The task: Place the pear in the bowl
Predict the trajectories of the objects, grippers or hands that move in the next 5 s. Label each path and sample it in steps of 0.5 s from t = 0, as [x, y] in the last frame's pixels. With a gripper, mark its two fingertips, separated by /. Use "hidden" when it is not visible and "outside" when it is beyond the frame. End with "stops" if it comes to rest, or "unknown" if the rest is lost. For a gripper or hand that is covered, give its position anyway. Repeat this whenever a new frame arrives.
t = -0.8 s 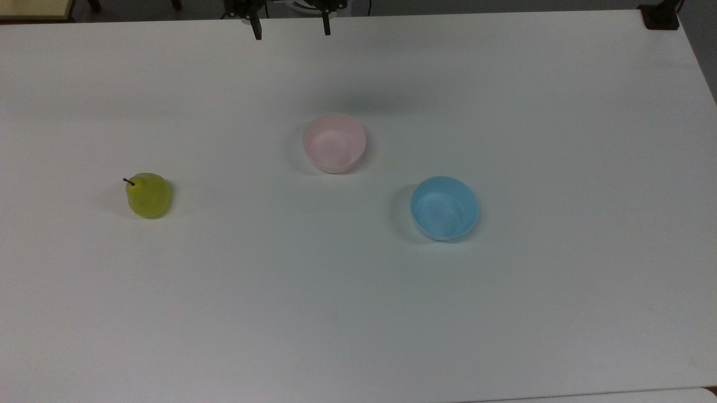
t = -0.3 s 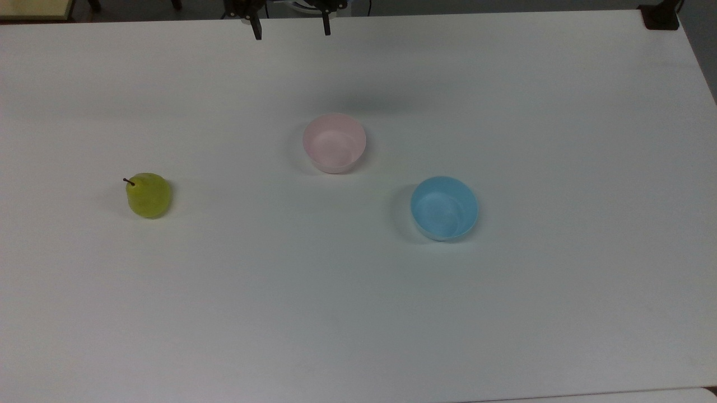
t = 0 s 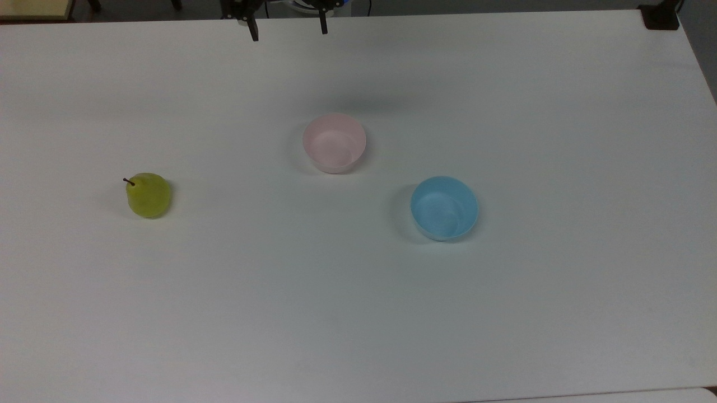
green pear: [149, 195] [149, 195] [149, 195] [149, 195] [149, 190] [150, 166] [164, 131] [216, 82] [259, 76] [299, 80] [325, 103]
gripper: [261, 40]/[325, 34] [180, 68]/[243, 60] [122, 147]/[181, 146] [130, 192]/[184, 192] [127, 199]/[176, 200] [126, 196]/[166, 197] [140, 136]/[186, 135] [195, 81]/[244, 77] [245, 74]/[292, 68] [277, 86]/[321, 79] [312, 115]/[352, 106]

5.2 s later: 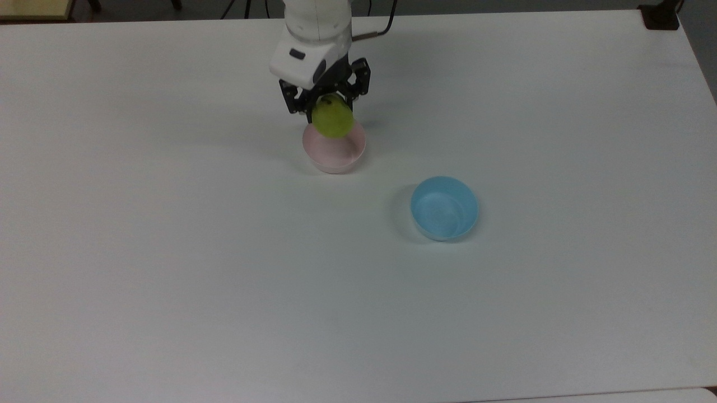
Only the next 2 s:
green pear: [333, 115] [332, 140] [332, 144] [329, 138] [329, 139]
gripper: [319, 129]/[357, 120] [321, 156]/[355, 147] [317, 155]/[358, 145] [292, 115]/[346, 105] [247, 37]/[311, 36]

